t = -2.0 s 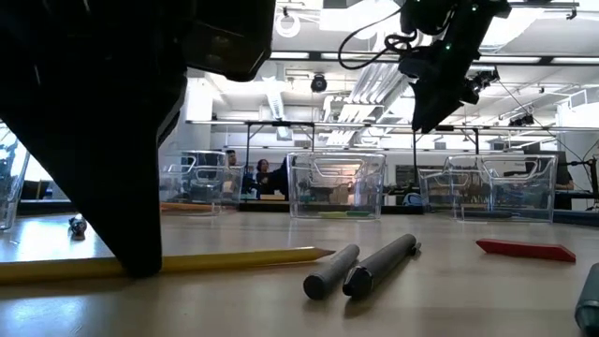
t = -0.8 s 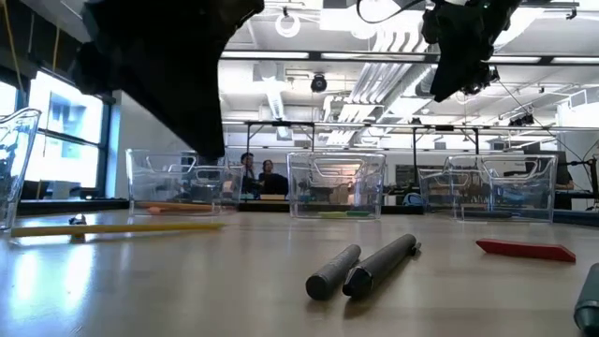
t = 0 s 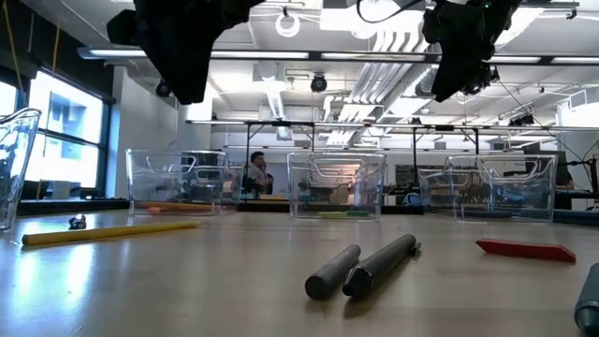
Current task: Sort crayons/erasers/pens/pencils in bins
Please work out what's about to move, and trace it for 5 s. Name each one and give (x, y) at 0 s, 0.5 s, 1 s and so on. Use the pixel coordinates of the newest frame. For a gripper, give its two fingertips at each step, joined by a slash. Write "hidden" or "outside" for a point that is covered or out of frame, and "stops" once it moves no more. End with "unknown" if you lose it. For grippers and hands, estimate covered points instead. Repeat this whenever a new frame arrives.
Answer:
yellow pencil: (112, 232) (112, 232) (112, 232) (112, 232) (113, 232) (114, 231) (133, 161) (176, 123) (194, 131) (193, 161) (190, 180)
robot's left gripper: (194, 107)/(203, 106) (164, 179)/(180, 178) (152, 198)/(169, 199) (143, 235)/(159, 238) (152, 247)/(155, 247) (156, 235)/(157, 235) (174, 167)/(175, 167) (199, 103)/(200, 103) (194, 118)/(194, 118) (193, 162)/(193, 162) (188, 179)/(191, 179)
robot's right gripper: (434, 95)/(437, 101) (434, 95)/(437, 102) (432, 95)/(436, 102) (432, 95)/(436, 102) (432, 95)/(436, 102) (432, 95)/(436, 102) (436, 97)/(440, 103) (435, 97)/(439, 103) (429, 94)/(438, 102) (429, 86)/(440, 96) (437, 116)/(450, 126)

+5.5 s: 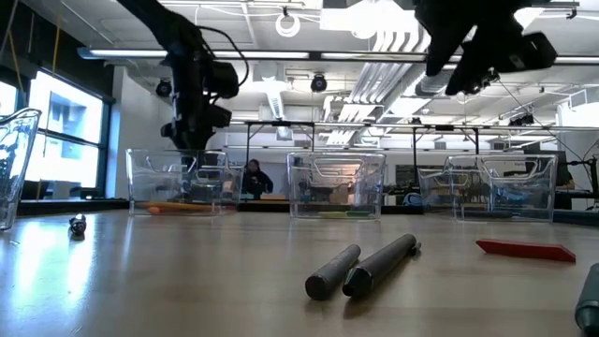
red eraser: (526, 250) (526, 250) (526, 250) (526, 250) (525, 250) (524, 251) (504, 225) (405, 153) (338, 110) (325, 120) (334, 155)
robot's left gripper: (189, 167)/(195, 167) (204, 126)/(208, 121) (186, 106)/(190, 99) (180, 77)/(185, 66) (179, 71)/(182, 59) (179, 75)/(183, 64) (179, 75)/(183, 64) (180, 75)/(183, 64) (179, 75)/(184, 65) (175, 83)/(192, 70) (173, 115)/(196, 109)
robot's right gripper: (430, 78)/(447, 94) (465, 97)/(479, 106) (480, 109)/(497, 120) (501, 189)/(515, 190) (518, 254)/(526, 244) (524, 263)/(527, 259) (498, 220)/(500, 219) (401, 146)/(404, 148) (334, 102)/(336, 104) (326, 116)/(327, 117) (335, 156)/(335, 156)

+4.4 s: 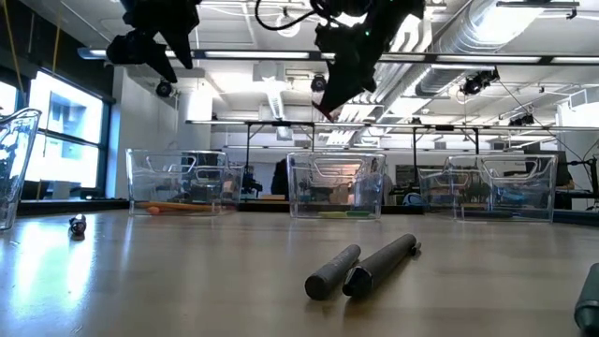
red eraser: (323, 112) (332, 153) (340, 163) (315, 207) stops
glossy dark pen: (78, 225) (78, 225) (78, 225) (78, 225) (79, 225) (81, 225) (75, 224) (68, 223) (128, 203) (235, 155) (305, 91)
robot's left gripper: (176, 81)/(190, 69) (174, 107)/(196, 98) (155, 145)/(182, 143) (112, 169)/(142, 173) (64, 196)/(97, 203) (67, 233)/(102, 236) (95, 235)/(106, 235) (103, 233)/(109, 234) (159, 210)/(164, 209) (266, 160)/(269, 157) (318, 88)/(319, 84)
robot's right gripper: (323, 110)/(325, 111) (334, 152)/(334, 152) (336, 160)/(337, 160) (336, 161)/(338, 159) (338, 162)/(340, 160) (337, 161)/(339, 160) (346, 156)/(347, 154) (366, 127)/(367, 127) (377, 100)/(377, 108) (384, 65)/(382, 82) (364, 34)/(369, 56)

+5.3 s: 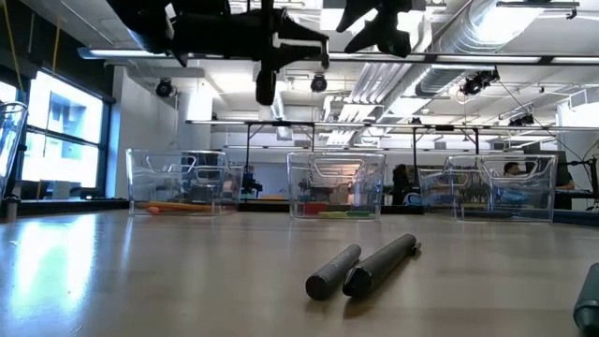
glossy dark pen: (325, 54) (328, 39) (329, 42) (351, 65) (414, 87) (448, 125) (472, 168) (483, 195) (489, 214) stops
robot's left gripper: (326, 49)/(327, 45) (326, 30)/(326, 26) (326, 28)/(326, 24) (323, 47)/(327, 31) (308, 99)/(316, 88) (292, 120)/(300, 113) (249, 127)/(256, 123) (238, 124)/(244, 120) stops
robot's right gripper: (341, 32)/(348, 50) (321, 28)/(330, 45) (324, 38)/(325, 39) (340, 59)/(341, 60) (411, 89)/(411, 90) (457, 133)/(457, 133) (475, 169)/(479, 169) (463, 138)/(478, 139) (486, 122)/(506, 126) (519, 152)/(546, 156) outside

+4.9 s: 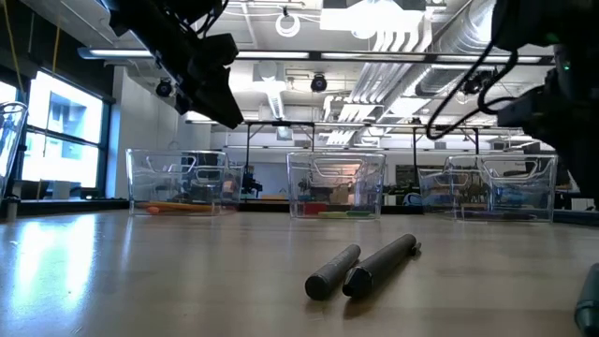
pink eraser: hidden hidden hidden hidden hidden hidden (364, 107) (348, 136) (322, 198) (316, 213) (316, 213)
robot's left gripper: (236, 126)/(242, 122) (238, 125)/(243, 120) (241, 122)/(246, 118) (229, 132)/(236, 128) (230, 132)/(236, 128) (230, 132)/(236, 128) (230, 132)/(235, 128) (214, 140)/(219, 137) (186, 145)/(190, 143) (182, 144)/(185, 140) (179, 145)/(188, 139)
robot's right gripper: (591, 196)/outside outside outside outside (471, 182)/(476, 186) (363, 101)/(365, 105) (368, 112)/(370, 114) (346, 136)/(349, 137) (335, 135)/(347, 139) (347, 105)/(349, 117) (406, 89)/(378, 101)

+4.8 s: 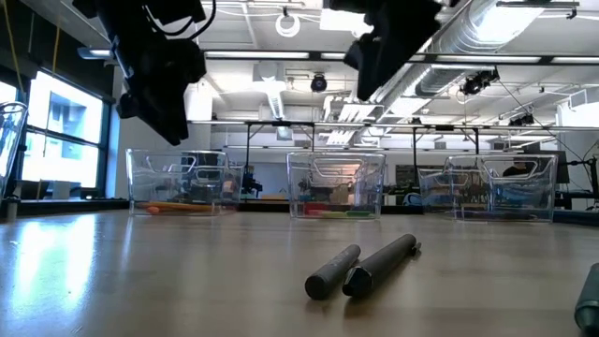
black pen with clip: (381, 265) (381, 265) (381, 265) (376, 265) (435, 259) (345, 116) (363, 90) (417, 113) (449, 137) (475, 163) (480, 196)
gray crayon: (333, 271) (333, 271) (333, 271) (328, 270) (270, 262) (242, 258) (231, 256) (234, 257) stops
robot's left gripper: (180, 145)/(187, 140) (177, 144)/(186, 138) (175, 144)/(185, 137) (175, 144)/(184, 137) (175, 144)/(184, 138) (178, 143)/(186, 137) (211, 92)/(217, 83) (248, 13)/outside (277, 31)/(287, 18) (278, 102)/(297, 91) (257, 154)/(284, 145)
robot's right gripper: (378, 85)/(364, 98) (438, 142)/(393, 147) (439, 232)/(389, 225) (428, 253)/(410, 251) (453, 241)/(450, 240) (374, 118)/(373, 118) (386, 89)/(386, 89) (453, 110)/(453, 110) (483, 131)/(483, 131) (481, 153)/(482, 153) (476, 154)/(481, 154)

